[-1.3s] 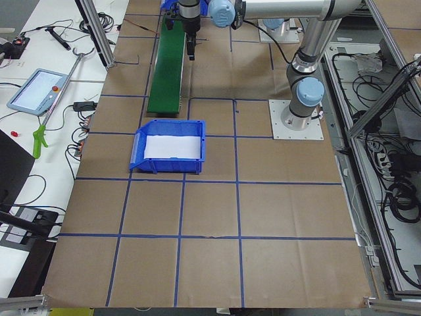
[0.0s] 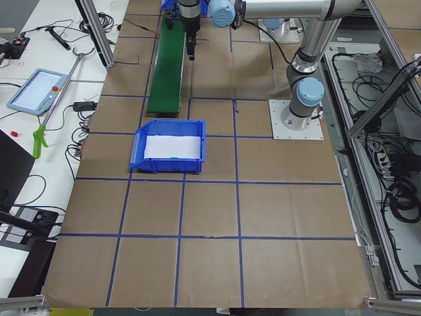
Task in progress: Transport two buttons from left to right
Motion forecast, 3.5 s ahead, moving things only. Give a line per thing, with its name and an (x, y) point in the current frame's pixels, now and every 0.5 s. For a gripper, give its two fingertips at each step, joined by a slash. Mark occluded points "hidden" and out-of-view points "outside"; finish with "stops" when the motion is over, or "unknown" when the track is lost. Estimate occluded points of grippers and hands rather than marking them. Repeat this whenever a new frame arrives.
robot's right gripper: (185, 2)/outside outside outside outside outside outside outside outside

